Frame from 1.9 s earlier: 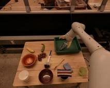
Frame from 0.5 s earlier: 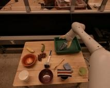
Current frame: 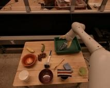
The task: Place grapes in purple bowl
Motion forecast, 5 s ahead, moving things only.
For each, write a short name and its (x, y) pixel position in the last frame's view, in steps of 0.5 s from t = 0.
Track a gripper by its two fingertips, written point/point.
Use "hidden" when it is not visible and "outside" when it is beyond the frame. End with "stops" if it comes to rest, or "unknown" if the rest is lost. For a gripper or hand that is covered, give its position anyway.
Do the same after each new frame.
robot's right gripper: (66, 47)/(59, 39) (66, 47)/(59, 39) (64, 47)/(56, 39) (54, 48)/(43, 41) (47, 51)/(36, 47) (48, 54)/(38, 50) (46, 54)/(38, 51) (44, 55)/(40, 54) (45, 55)/(39, 53) (46, 56)/(37, 52) (47, 56)/(38, 53)

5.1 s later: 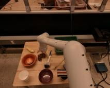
bunch of dark red grapes: (42, 56) (41, 57) (42, 57) (45, 58) (49, 59) (54, 60) (51, 63) (46, 71) (45, 77) (44, 77) (45, 77)
robot's right gripper: (47, 56)/(38, 53) (44, 57)/(39, 55) (42, 55)/(41, 55) (44, 54)/(44, 54) (50, 52)/(50, 52) (54, 58)/(53, 58) (53, 59)/(52, 59) (47, 68)/(46, 68) (45, 74)/(44, 74) (45, 75)/(41, 75) (50, 74)/(38, 74)

